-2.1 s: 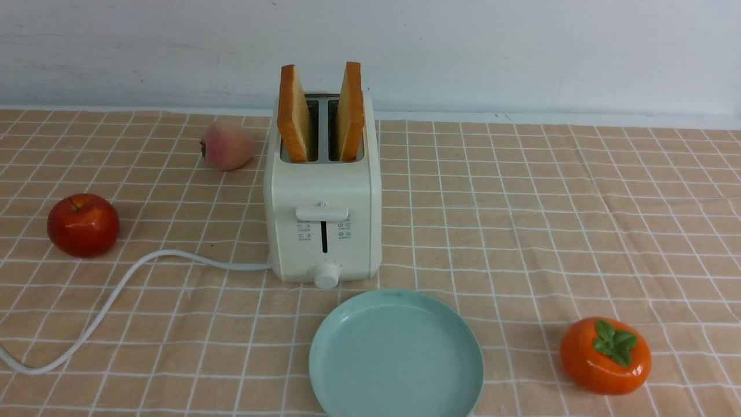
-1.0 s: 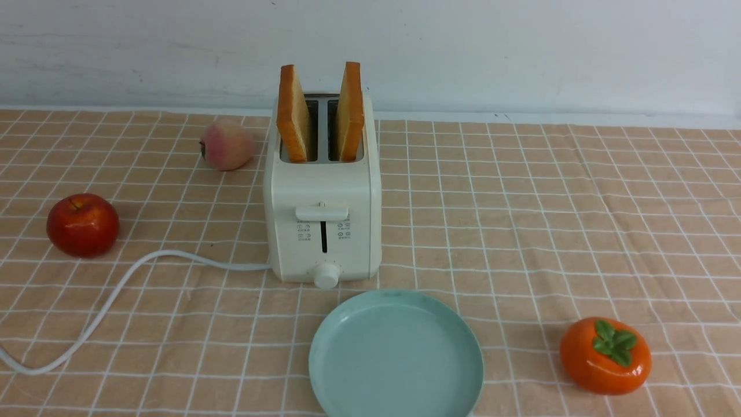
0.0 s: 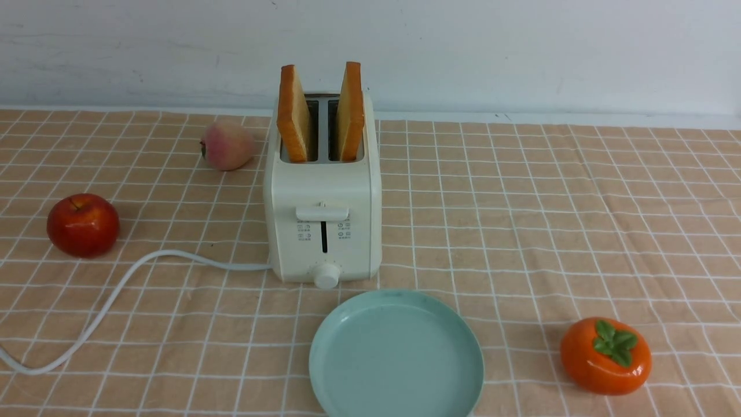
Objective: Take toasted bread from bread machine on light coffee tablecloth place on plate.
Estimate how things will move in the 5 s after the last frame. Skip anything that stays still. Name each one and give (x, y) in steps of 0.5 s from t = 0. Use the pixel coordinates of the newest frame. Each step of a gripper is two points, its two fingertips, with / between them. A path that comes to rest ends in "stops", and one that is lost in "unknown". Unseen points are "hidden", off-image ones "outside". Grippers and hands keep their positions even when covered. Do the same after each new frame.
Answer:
toasted bread slice: (351, 119) (351, 119) (351, 119) (351, 119) (351, 119) (351, 119) (351, 119) (352, 113) (390, 44) (464, 92) (530, 218)
robot's left gripper: outside outside outside outside outside (14, 363)/(49, 347) (37, 397)/(73, 386) (37, 400)/(73, 389) (38, 399)/(74, 388) (40, 335)/(74, 323) (24, 318)/(59, 306)
robot's right gripper: outside outside outside outside outside (467, 172)/(494, 174) (320, 88)/(367, 90) (349, 122)/(364, 122) (378, 30)/(389, 30) outside (545, 226)/(556, 226)

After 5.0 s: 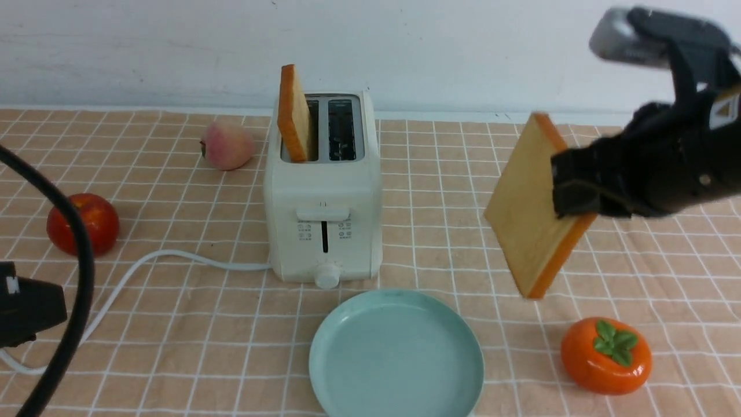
toasted bread slice: (541, 205) (425, 331) (388, 353) (399, 365) stops
toasted bread slice: (295, 120) (295, 120) (295, 120) (295, 120) (295, 120) (292, 116) (284, 114) (289, 164) (399, 335) (403, 353) (403, 353)
robot's left gripper: (24, 318)/(59, 305) (25, 313)/(59, 301) (30, 282)/(64, 270) (115, 180)/(159, 169) (235, 93)/(289, 84) (274, 115)/(316, 109) (244, 41)/(251, 40) (291, 199)/(298, 199) (371, 331)/(376, 328) (317, 370)/(371, 362) (85, 334)/(133, 336)
robot's right gripper: (551, 206)/(562, 206) (404, 315)/(412, 318) (399, 332)/(434, 334) (478, 238)/(514, 224) (622, 161)/(662, 140) (625, 165)/(665, 144) (639, 168)/(681, 145) (639, 169)/(681, 145) (634, 169)/(676, 146) (633, 174)/(675, 152) (738, 229)/outside

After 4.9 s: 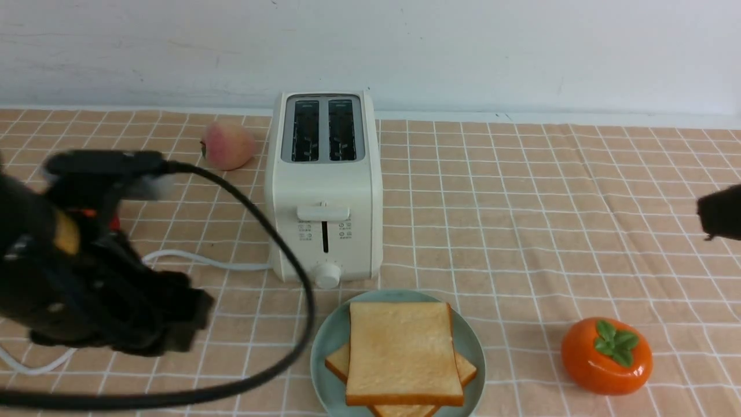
robot's left gripper: (144, 336)/(203, 341) outside outside outside (21, 376)/(21, 376) outside outside outside stops
robot's right gripper: (695, 218)/(726, 209) outside outside outside outside outside outside outside outside outside outside

